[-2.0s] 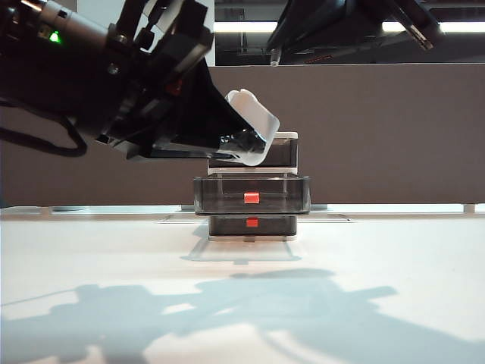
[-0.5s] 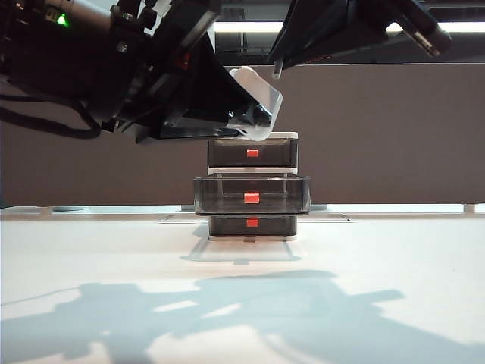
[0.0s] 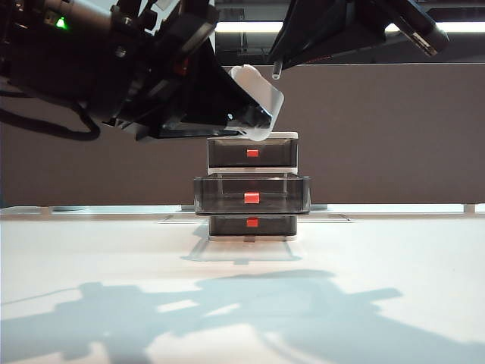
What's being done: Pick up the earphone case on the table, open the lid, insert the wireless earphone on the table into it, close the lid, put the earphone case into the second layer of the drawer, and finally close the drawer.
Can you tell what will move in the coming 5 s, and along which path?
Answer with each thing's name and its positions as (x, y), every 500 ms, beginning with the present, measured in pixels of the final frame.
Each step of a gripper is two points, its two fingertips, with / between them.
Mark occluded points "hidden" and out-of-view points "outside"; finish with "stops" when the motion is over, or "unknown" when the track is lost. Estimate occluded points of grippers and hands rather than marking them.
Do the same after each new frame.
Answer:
white earphone case: (256, 103) (256, 102) (257, 99) (257, 96) (259, 92) (262, 88) (261, 89) (259, 91) (257, 93) (257, 91) (258, 89)
white wireless earphone: (277, 68) (275, 77) (274, 79) (273, 80) (273, 78) (274, 72) (273, 74) stops
robot's left gripper: (258, 123)/(269, 120) (258, 123)/(269, 120) (258, 123)/(269, 120) (258, 120)/(269, 116) (259, 114)/(270, 109) stops
robot's right gripper: (275, 58)/(280, 61) (273, 66)/(277, 69) (268, 71)/(272, 74) (267, 71)/(271, 74) (265, 70)/(269, 73) (271, 58)/(275, 62) (271, 60)/(275, 64) (267, 63)/(284, 76) (267, 63)/(283, 75) (311, 28)/(325, 40) (339, 50)/(340, 51)

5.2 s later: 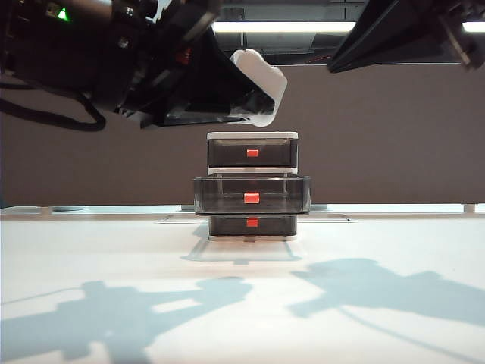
white earphone case: (258, 89) (272, 82) (279, 74) (280, 65) (282, 72) (258, 82) (208, 95) (231, 120) (244, 152) (248, 191) (242, 199)
white wireless earphone: (273, 76) (289, 68) (298, 60) (299, 50) hidden hidden hidden hidden hidden hidden hidden
robot's left gripper: (260, 109)/(271, 106) (279, 102)/(290, 101) (281, 93)/(292, 92) (281, 92)/(292, 91) (281, 99)/(293, 98) (262, 106)/(273, 102) (212, 116)/(221, 112) (237, 131)/(246, 128) (239, 161)/(248, 159) (235, 173)/(252, 170) (243, 150)/(243, 150)
robot's right gripper: (334, 65)/(335, 65) (293, 91)/(293, 92) (270, 85)/(271, 86) (270, 81)/(271, 82) (273, 68)/(273, 69) (305, 97)/(306, 98) (323, 89)/(324, 90) (314, 90)/(314, 90) (313, 89)/(314, 90) (315, 89)/(316, 90) (319, 94)/(319, 95)

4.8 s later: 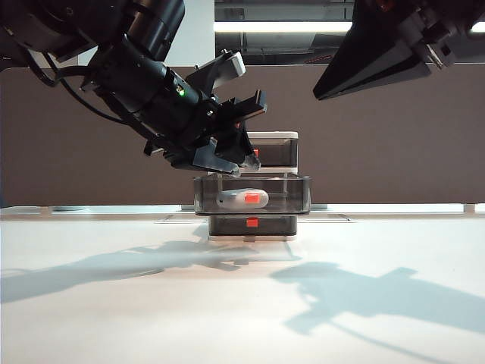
robot's left gripper: (236, 170)/(253, 167) (229, 125)/(229, 125) (202, 107)/(202, 107) (216, 114)/(216, 114) (219, 126)/(220, 126) (222, 133)/(223, 133) stops
robot's right gripper: (319, 92)/(320, 92) (329, 114)/(330, 115) (307, 152)/(308, 152) (298, 158)/(299, 159) (287, 184)/(288, 184) (272, 205)/(273, 205) (266, 196)/(266, 196) (261, 199)/(261, 199) (262, 189)/(262, 190) (268, 184)/(269, 184) (267, 188)/(268, 188)

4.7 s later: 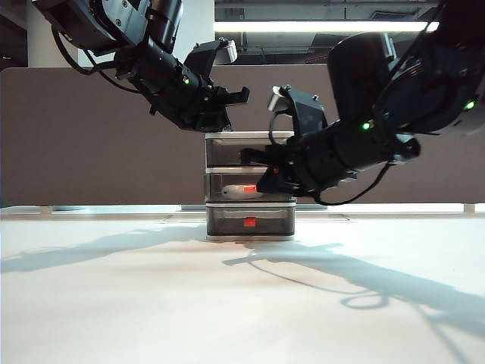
robot's left gripper: (222, 133)/(223, 133) (222, 133)/(223, 133) (219, 128)/(219, 128) (183, 59)/(184, 59) (113, 36)/(113, 36) (57, 38)/(57, 38) outside outside outside stops
robot's right gripper: (262, 188)/(263, 188) (273, 184)/(273, 184) (272, 177)/(272, 177) (349, 84)/(350, 85) (419, 46)/(420, 47) stops

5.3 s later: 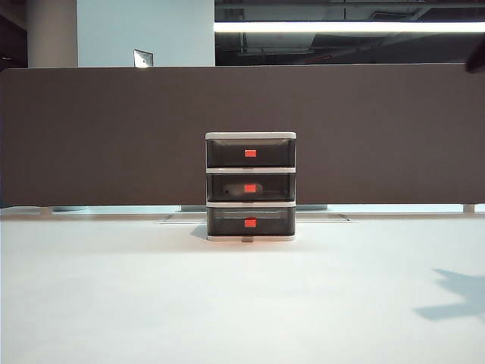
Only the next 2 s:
robot's right gripper: (466, 61)/(467, 61) outside outside outside outside

